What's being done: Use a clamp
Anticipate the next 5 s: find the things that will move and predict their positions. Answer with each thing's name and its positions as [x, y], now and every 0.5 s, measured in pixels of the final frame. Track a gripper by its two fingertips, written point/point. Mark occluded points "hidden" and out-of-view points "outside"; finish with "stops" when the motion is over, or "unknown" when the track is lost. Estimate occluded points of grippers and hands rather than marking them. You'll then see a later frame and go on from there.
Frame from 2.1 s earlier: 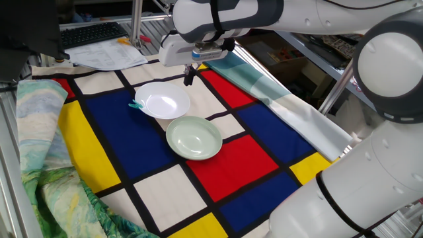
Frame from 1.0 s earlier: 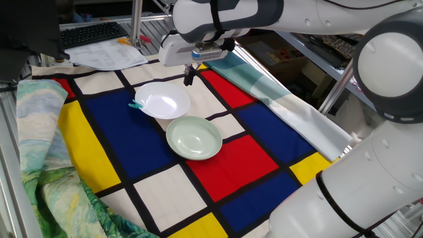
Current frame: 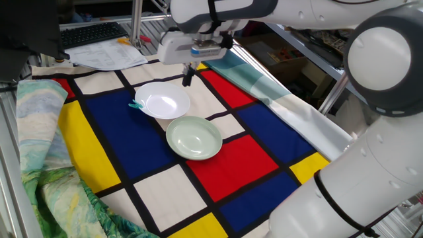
gripper: [187, 86]/[187, 86] [174, 84]/[174, 84] [160, 80]/[160, 80] [156, 80]/[156, 80] [156, 80]/[156, 80] [157, 80]/[157, 80] [155, 81]/[155, 81] [147, 88]/[147, 88] [139, 98]/[139, 98] [137, 98]/[137, 98] [134, 97]/[134, 97]

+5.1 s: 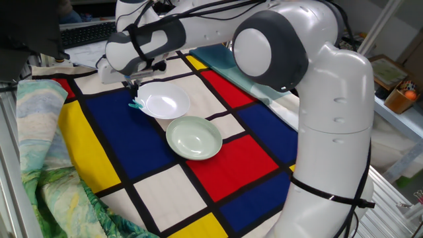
gripper: [134, 97]/[134, 97] [135, 96]/[135, 96] [136, 97]/[136, 97] [133, 100]/[133, 100] [131, 103]/[131, 103] stops

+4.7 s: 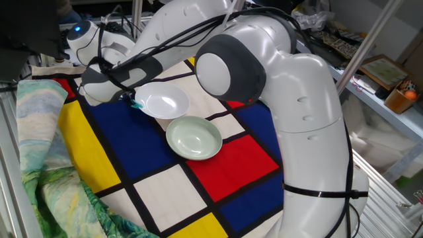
gripper: [131, 104]/[131, 104] [131, 105]/[131, 105] [131, 106]/[131, 106] [131, 105]/[131, 105] [132, 105]/[132, 105] [132, 104]/[132, 104] [132, 104]/[132, 104] [132, 104]/[132, 104] [142, 99]/[121, 110] stops

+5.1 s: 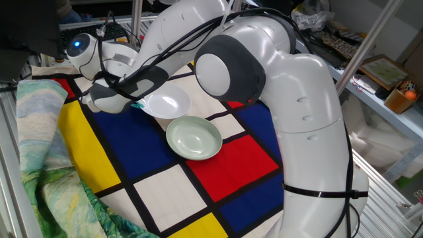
teal clothespin: [137, 104] [137, 104] [137, 104] [137, 104] [137, 104] [138, 104] [138, 104] [140, 102] [142, 99] stops
gripper: [141, 97]/[121, 111] [143, 99]/[124, 112] [145, 98]/[126, 112] [145, 98]/[126, 112] [145, 98]/[126, 112] [145, 98]/[126, 112] [140, 102]/[131, 108] [139, 100]/[137, 102] [140, 97]/[139, 98] [141, 96]/[140, 97] [143, 92]/[141, 93]

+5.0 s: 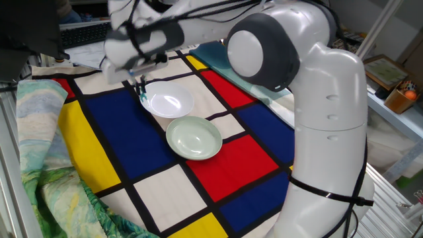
teal clothespin: [143, 97] [147, 94] [152, 89] [154, 87] [152, 87] [156, 87] [170, 87] [184, 87] [194, 91] [199, 95] [198, 95]
gripper: [143, 92]/[141, 93] [147, 90]/[145, 91] [154, 84]/[152, 84] [155, 84]/[152, 84] [153, 83]/[151, 84] [153, 84]/[151, 84] [162, 85]/[160, 85] [185, 83]/[183, 83] [200, 89]/[198, 89] stops

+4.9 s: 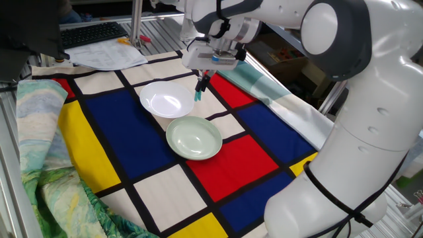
teal clothespin: [198, 95] [197, 95] [204, 99] [215, 105] [226, 112] [224, 117] [222, 121] [221, 125] [220, 126] stops
gripper: [201, 92]/[199, 92] [200, 91]/[198, 91] [209, 95]/[207, 95] [216, 100]/[214, 100] [230, 110]/[228, 111] [229, 116]/[227, 116] [226, 119]/[225, 119] [225, 122]/[224, 122] [224, 124]/[223, 124] stops

